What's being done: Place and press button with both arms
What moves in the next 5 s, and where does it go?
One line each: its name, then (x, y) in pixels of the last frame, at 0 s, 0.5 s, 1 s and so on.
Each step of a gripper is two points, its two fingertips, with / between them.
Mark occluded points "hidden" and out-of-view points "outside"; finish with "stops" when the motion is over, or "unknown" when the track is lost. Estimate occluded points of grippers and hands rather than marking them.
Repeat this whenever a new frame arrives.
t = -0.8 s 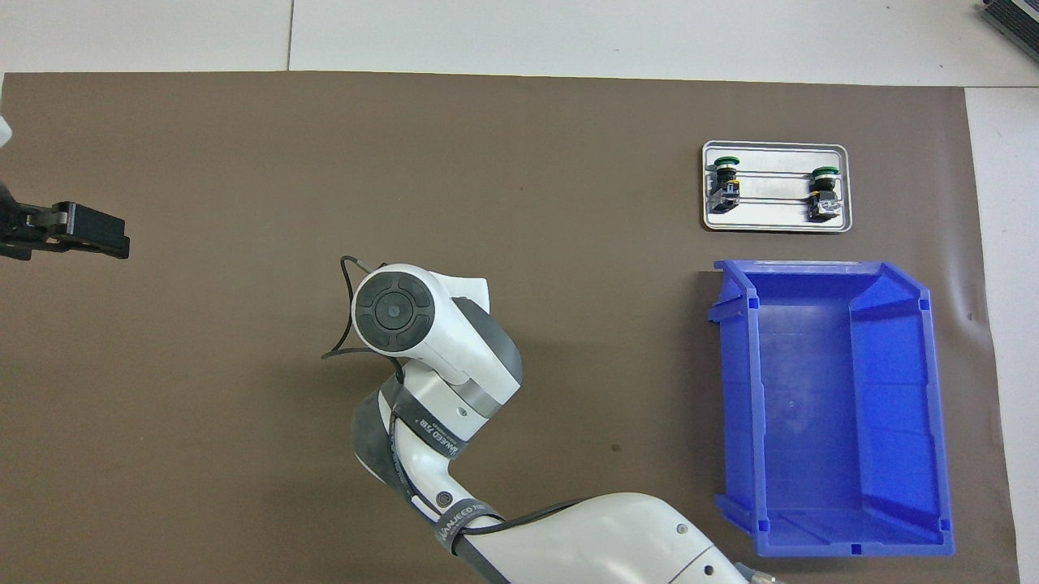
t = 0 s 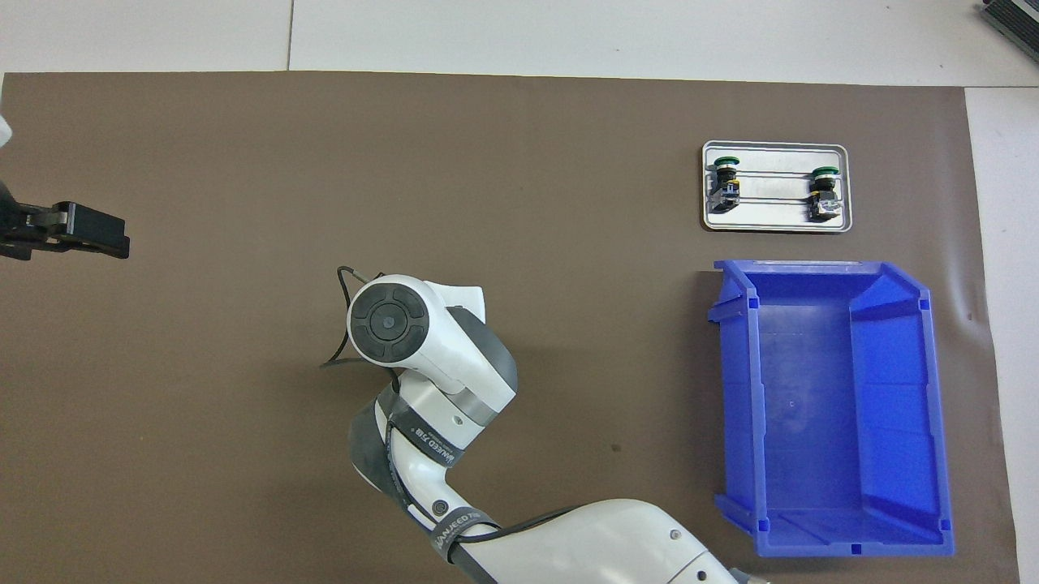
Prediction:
robot's right gripper: (438, 330)/(405, 300) (438, 327)/(415, 306) (444, 305)/(427, 292) (564, 235)/(541, 226) (752, 208)/(725, 205) (846, 267)/(822, 268) (825, 319)/(802, 321) (818, 333)/(797, 333) (805, 334)/(785, 334) (838, 309)/(785, 308) (925, 266)/(854, 266)

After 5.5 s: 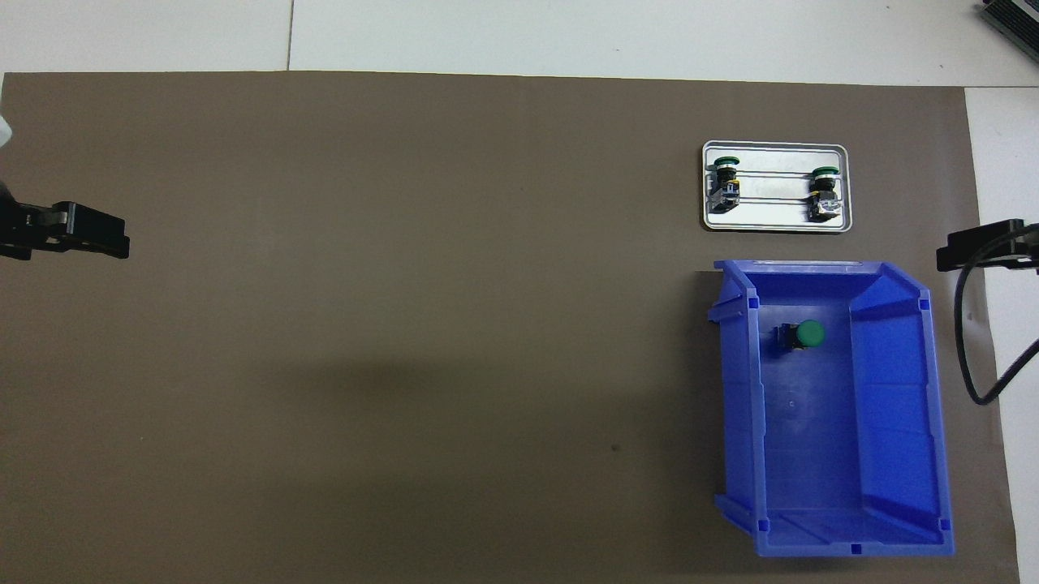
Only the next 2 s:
robot's right gripper: (1037, 262)/(944, 259) (1028, 272)/(936, 266) (998, 290)/(907, 289) (1011, 290)/(918, 295) (1009, 291)/(916, 297)

